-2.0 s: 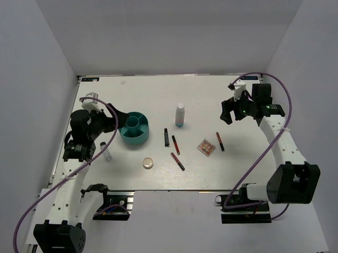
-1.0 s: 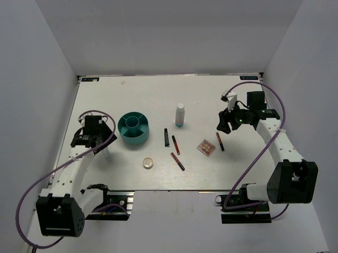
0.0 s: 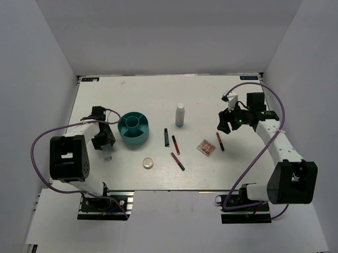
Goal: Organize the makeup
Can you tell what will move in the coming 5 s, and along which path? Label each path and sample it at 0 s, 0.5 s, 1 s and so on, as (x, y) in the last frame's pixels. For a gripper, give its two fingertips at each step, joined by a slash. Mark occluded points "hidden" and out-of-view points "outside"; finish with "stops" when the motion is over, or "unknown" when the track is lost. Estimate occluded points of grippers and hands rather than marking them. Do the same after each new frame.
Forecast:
small clear bottle with black cap: (107, 151) (108, 146) (112, 122) (118, 121) (121, 124) (122, 126) stops
white bottle with blue base: (180, 115) (180, 115) (180, 115) (180, 115) (180, 115) (180, 115) (180, 115) (180, 115) (180, 115) (178, 113) (163, 106)
robot's left gripper: (102, 149)/(111, 145) (105, 146)/(111, 143) (110, 113)/(116, 111) (116, 110)/(121, 109) (119, 114)/(124, 113) (117, 114)/(125, 112) (114, 101)/(116, 101) (117, 130)/(126, 127) (118, 133)/(127, 130) stops
robot's right gripper: (218, 128)/(226, 120) (218, 127)/(227, 120) (218, 127)/(227, 120) (218, 127)/(227, 119) (218, 127)/(227, 119) (218, 128)/(227, 120) (212, 127)/(218, 118) (186, 123)/(193, 112) (177, 116)/(185, 105) (177, 114)/(181, 108) (160, 105)/(163, 98)

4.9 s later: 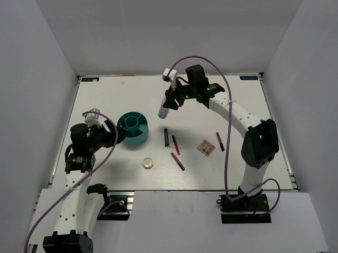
white bottle with blue base: (165, 106) (142, 103) (138, 108) (134, 114) (133, 118) (132, 120) hidden hidden hidden hidden hidden
robot's left gripper: (120, 134)/(128, 131) (117, 134)/(126, 131) (114, 135)/(124, 132) (114, 135)/(124, 132) (115, 134)/(125, 131) (123, 132)/(130, 130) (144, 123)/(151, 122) (173, 124)/(176, 124) (164, 128)/(174, 128) (162, 131)/(170, 131) (163, 133)/(170, 133)
robot's right gripper: (163, 106)/(166, 98) (140, 102)/(143, 94) (133, 111)/(135, 104) (133, 112)/(136, 104) (130, 118)/(133, 108) (132, 111)/(134, 104) (173, 96)/(180, 90) (208, 104)/(212, 102) (212, 111)/(216, 110) stops

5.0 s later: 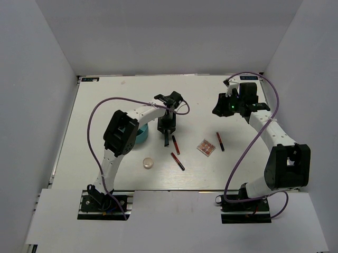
dark cosmetic tube: (166, 138) (167, 137) (170, 131) (155, 106) (143, 103) (139, 111) (138, 115) (137, 117) (137, 118) (137, 118) hidden
robot's left gripper: (163, 133)/(170, 133) (165, 135)/(168, 135) (170, 125)/(173, 126) (152, 97)/(155, 97) (140, 93)/(143, 94) (135, 101)/(138, 102) (133, 103)/(135, 104) (129, 104)/(136, 106) (130, 99)/(139, 102) (164, 93)/(168, 93) (167, 116)/(176, 117)
robot's right gripper: (213, 111)/(217, 111) (213, 112)/(217, 111) (212, 111)/(216, 111) (212, 112)/(216, 111) (212, 112)/(215, 111) (212, 112)/(215, 111) (212, 112)/(215, 111) (212, 112)/(215, 111) (212, 112)/(215, 111) (205, 119)/(208, 117) (182, 132)/(186, 128)

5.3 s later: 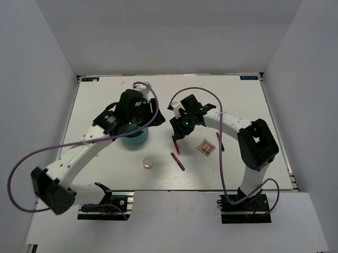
red lip gloss with black cap: (176, 145) (176, 145) (175, 143) (167, 131) (147, 110) (137, 110) (138, 117) (142, 122) hidden (143, 122) hidden
robot's left gripper: (154, 120)/(164, 119) (136, 129)/(146, 126) (131, 137)/(141, 133) (133, 151)/(142, 147) (133, 156)/(142, 152) (131, 159)/(139, 154) (132, 157)/(141, 152) (143, 147)/(151, 143) (166, 150)/(175, 147) (171, 158)/(181, 154) (173, 159)/(180, 157)
robot's right gripper: (175, 138)/(180, 135) (171, 141)/(176, 137) (172, 140)/(174, 139) (163, 128)/(164, 127) (141, 105)/(142, 104) (134, 104)/(134, 103) (135, 110)/(136, 108) (140, 112)/(143, 109) (177, 86)/(178, 85) (205, 111)/(207, 111) (212, 114)/(213, 114)

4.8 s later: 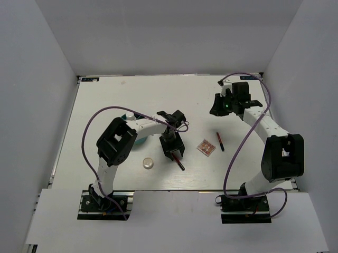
dark red lip gloss with black cap: (177, 161) (177, 162) (176, 141) (161, 119) (147, 116) (145, 120) (143, 122) (143, 122) hidden hidden (143, 122)
orange-red lip gloss with black cap: (220, 141) (220, 141) (220, 141) (220, 141) (220, 141) (220, 141) (220, 141) (220, 141) (220, 141) (212, 134) (173, 108)
robot's left gripper: (173, 160)/(182, 156) (174, 159)/(177, 158) (176, 139)/(178, 138) (158, 111)/(160, 111) (143, 109)/(144, 109) (138, 113)/(146, 114) (142, 109)/(155, 111) (150, 106)/(166, 107) (143, 114)/(159, 114) (135, 121)/(151, 120) (131, 124)/(147, 121)
robot's right gripper: (210, 112)/(212, 112) (214, 114)/(215, 114) (216, 114)/(217, 114) (215, 114)/(216, 114) (215, 115)/(216, 115) (214, 117)/(219, 116) (219, 122)/(224, 121) (219, 138)/(226, 135) (217, 138)/(221, 136) (210, 128)/(211, 127) (167, 105)/(168, 104)

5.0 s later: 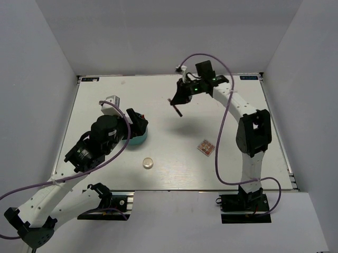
orange-red lip gloss with black cap: (175, 108) (142, 108) (138, 113) (140, 117) (139, 120) hidden hidden (139, 123) stops
robot's left gripper: (131, 123)/(147, 121) (131, 125)/(146, 122) (130, 125)/(145, 121) (129, 126)/(145, 122) (130, 126)/(146, 123) (132, 128)/(147, 124) (153, 137)/(154, 137) (150, 156)/(160, 157) (150, 160)/(162, 160) (166, 147)/(178, 148) (161, 141)/(173, 141)
robot's right gripper: (170, 104)/(171, 103) (138, 103)/(138, 102) (135, 108)/(135, 108) (137, 113)/(138, 112) (138, 116)/(139, 114) (143, 112)/(144, 110) (163, 100)/(163, 100) (185, 119)/(189, 115) (191, 126)/(196, 121) (203, 138)/(212, 128) (200, 147)/(209, 137)

